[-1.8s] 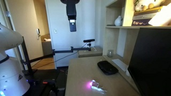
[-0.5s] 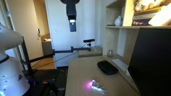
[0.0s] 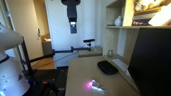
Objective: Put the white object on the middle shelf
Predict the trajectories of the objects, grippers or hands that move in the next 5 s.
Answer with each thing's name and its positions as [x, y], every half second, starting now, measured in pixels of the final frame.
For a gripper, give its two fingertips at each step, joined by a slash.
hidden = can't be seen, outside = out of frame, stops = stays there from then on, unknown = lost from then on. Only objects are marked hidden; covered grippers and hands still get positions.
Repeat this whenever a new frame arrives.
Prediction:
gripper: [74, 34]/[74, 33] [82, 45]/[78, 42] [97, 50]/[89, 47] [105, 53]/[95, 50] [102, 59]/[92, 55] [103, 64]/[93, 60] [103, 66]/[93, 61] [104, 69]/[94, 64] [108, 78]/[97, 73] [113, 84]/[101, 80] [110, 84]/[99, 82]

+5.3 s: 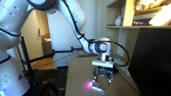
white light-up wristband: [97, 87] [97, 87] [97, 87] [97, 87] [97, 87] [97, 87] [97, 87] [98, 87] [99, 87] [102, 86] [102, 85]
gripper: [108, 85]/[97, 82] [105, 87]/[94, 83] [106, 88]/[95, 85] [108, 87]/[97, 86] [108, 87]/[98, 86] [108, 87]/[98, 87] [107, 87]/[97, 87] [106, 84]/[97, 84] [107, 85]/[101, 85] [105, 85]/[104, 85] [105, 85]/[104, 85]

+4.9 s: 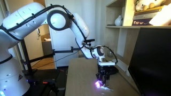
white light-up wristband: [102, 86] [103, 83] [105, 80] [104, 79] [103, 79] [103, 77] [105, 70] [105, 60] [105, 53] [103, 47] [103, 45]
gripper: [105, 85]/[104, 85] [105, 82]/[104, 82] [107, 77]/[106, 78] [106, 74]/[105, 74] [106, 74]/[105, 74] [105, 73]/[104, 74] [106, 65]/[105, 66] [107, 55]/[106, 56] [105, 49]/[105, 50] [104, 42]/[104, 43] [104, 40]/[103, 41]

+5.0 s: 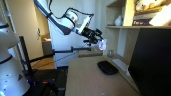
white light-up wristband: [103, 45] [106, 40] [108, 36] [111, 31] [115, 23] [116, 20] [117, 20] [120, 17] [123, 16] [128, 17] [132, 18]
gripper: [104, 40]/[103, 41] [104, 40]/[103, 41] [107, 35]/[107, 36] [112, 26]/[112, 28] [115, 18]/[115, 19] [117, 15]/[117, 16] [117, 16]/[116, 17] [121, 15]/[120, 16] [125, 9]/[124, 10] [130, 15]/[130, 17] [135, 11]/[134, 13]

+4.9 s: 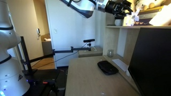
white light-up wristband: [131, 18] [134, 17] [135, 15] [136, 15] [138, 15] [139, 16] [140, 17] [139, 19] [139, 20] [140, 16] [141, 12]
gripper: [134, 13]/[133, 14] [137, 10]/[136, 11] [136, 10]/[135, 11] [135, 10]/[135, 11] [138, 10]/[138, 11] [141, 8]/[141, 9] [143, 3]/[140, 11] [142, 1]/[138, 12] [143, 6]/[139, 16] [145, 5]/[141, 13] outside/[143, 9]

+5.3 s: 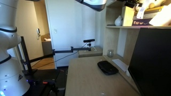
white light-up wristband: [142, 10] [143, 11] [144, 11] [144, 10] [144, 11] [148, 12] [150, 10] [147, 12] [139, 18] [139, 21] [138, 24]
gripper: outside/[143, 5] outside/[144, 7] outside/[147, 5] [145, 1]/[146, 6] [138, 5]/[143, 7] [144, 7]/[149, 7] [147, 7]/[152, 4] [142, 8]/[147, 7] [133, 12]/[138, 14] [128, 13]/[130, 17] [135, 7]/[136, 13]

